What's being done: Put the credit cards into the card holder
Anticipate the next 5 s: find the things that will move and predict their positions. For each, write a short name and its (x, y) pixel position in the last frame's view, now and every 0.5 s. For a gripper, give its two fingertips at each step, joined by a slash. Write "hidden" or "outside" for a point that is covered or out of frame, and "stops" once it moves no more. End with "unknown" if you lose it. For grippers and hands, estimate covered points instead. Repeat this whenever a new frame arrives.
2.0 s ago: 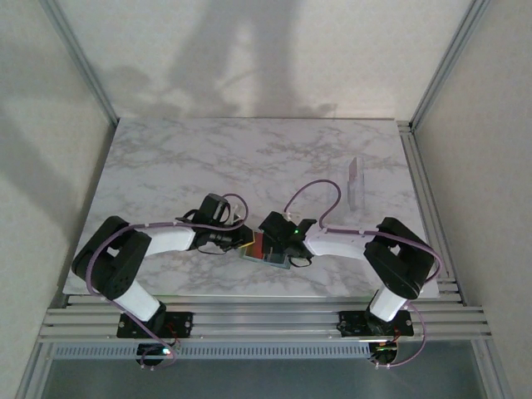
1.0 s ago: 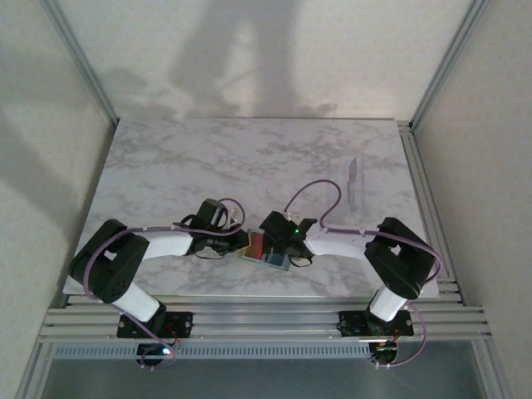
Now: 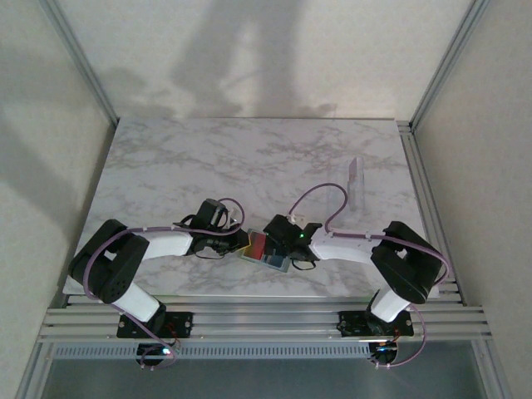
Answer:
green card holder: (266, 251) (266, 251) (266, 251) (266, 251) (265, 251) (265, 250) (263, 249) (258, 247) (254, 246) (251, 244) (250, 241)
robot's left gripper: (249, 243)/(249, 243) (249, 243)/(249, 243) (249, 243)/(249, 243) (249, 243)/(249, 243) (248, 242)/(248, 242) (244, 241)/(246, 239) (234, 241)/(244, 236) (238, 243)/(246, 240) (235, 238)/(244, 235) (219, 242)/(233, 236) (229, 235)/(236, 231)
robot's right gripper: (272, 247)/(301, 251) (272, 249)/(301, 252) (271, 249)/(299, 252) (260, 237)/(290, 239) (245, 236)/(271, 240) (263, 237)/(288, 241) (285, 253)/(297, 254) (283, 253)/(286, 253) (274, 251)/(275, 251) (269, 243)/(269, 243) (264, 244)/(264, 244)

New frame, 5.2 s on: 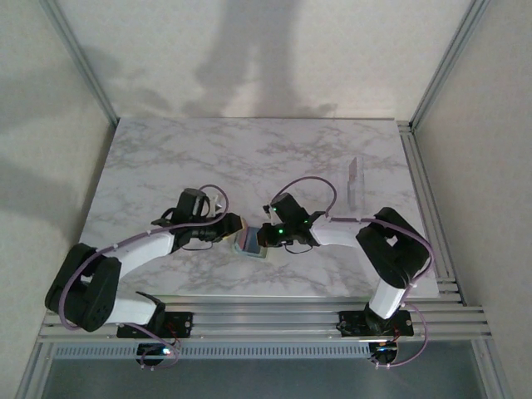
robot's left gripper: (236, 230)/(243, 226) (246, 239)/(254, 234) (248, 240)/(253, 238) (248, 240)/(252, 239) (247, 240)/(252, 238) (247, 240)/(252, 238) (237, 236)/(245, 232) (236, 238)/(244, 235) (241, 242)/(246, 240) stops
robot's right gripper: (258, 241)/(259, 241) (266, 239)/(270, 240) (274, 240)/(278, 240) (261, 232)/(270, 232) (268, 235)/(272, 235) (263, 238)/(269, 237) (269, 235)/(269, 235) (263, 236)/(263, 236) (260, 238)/(260, 238) (253, 237)/(257, 237) (252, 236)/(257, 236)

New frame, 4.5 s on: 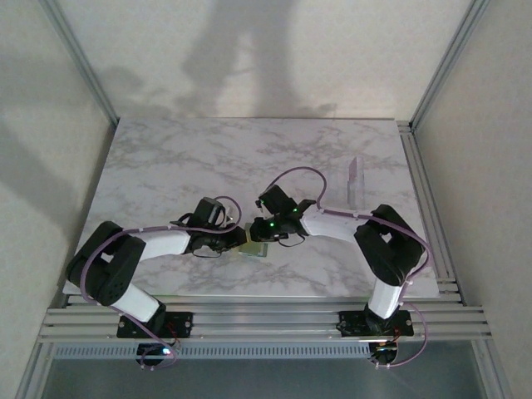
robot's right gripper: (253, 237)/(257, 237) (252, 236)/(257, 236) (261, 235)/(268, 234) (268, 239)/(268, 239) (267, 239)/(269, 238) (268, 240)/(270, 240) (271, 239)/(272, 239) (264, 238)/(264, 238) (260, 240)/(262, 240) (260, 239)/(260, 239) (259, 240)/(266, 239)

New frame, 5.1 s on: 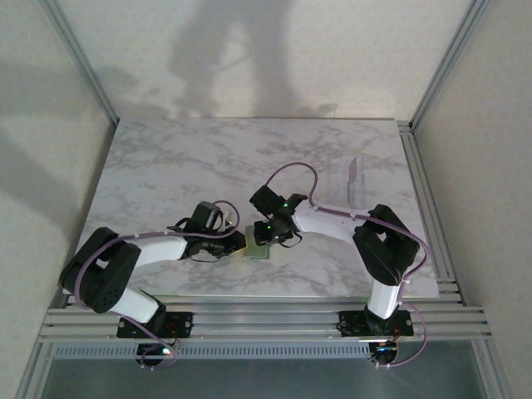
robot's left gripper: (244, 246)/(247, 245) (244, 246)/(247, 245) (245, 246)/(247, 245) (245, 246)/(247, 245) (246, 246)/(247, 245) (246, 246)/(247, 245) (246, 246)/(247, 245) (246, 246)/(247, 245) (244, 245)/(246, 244) (214, 211)/(224, 203) (171, 181)/(196, 167)
robot's right gripper: (261, 241)/(268, 240) (267, 240)/(267, 240) (264, 237)/(269, 236) (266, 237)/(266, 237) (260, 237)/(260, 237) (259, 238)/(259, 238) (259, 239)/(259, 239) (258, 240)/(258, 240) (258, 241)/(258, 241) (254, 221)/(270, 219) (321, 197)/(352, 199)

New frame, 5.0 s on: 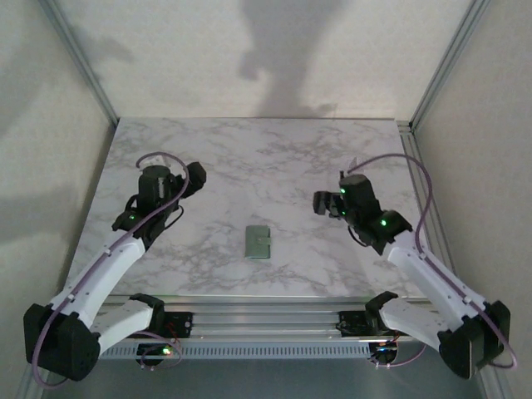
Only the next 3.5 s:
clear plastic card stand: (347, 186) (347, 186) (345, 183) (342, 173) stops
robot's left gripper: (171, 181)/(197, 167) (145, 195)/(172, 180) (142, 196)/(169, 182) (135, 197)/(165, 186) stops
robot's right gripper: (320, 197)/(351, 198) (337, 218)/(366, 214) (329, 219)/(354, 216) (328, 203)/(353, 195) (339, 199)/(367, 196) (341, 197)/(369, 196) (345, 192)/(373, 193) (345, 194)/(373, 195)

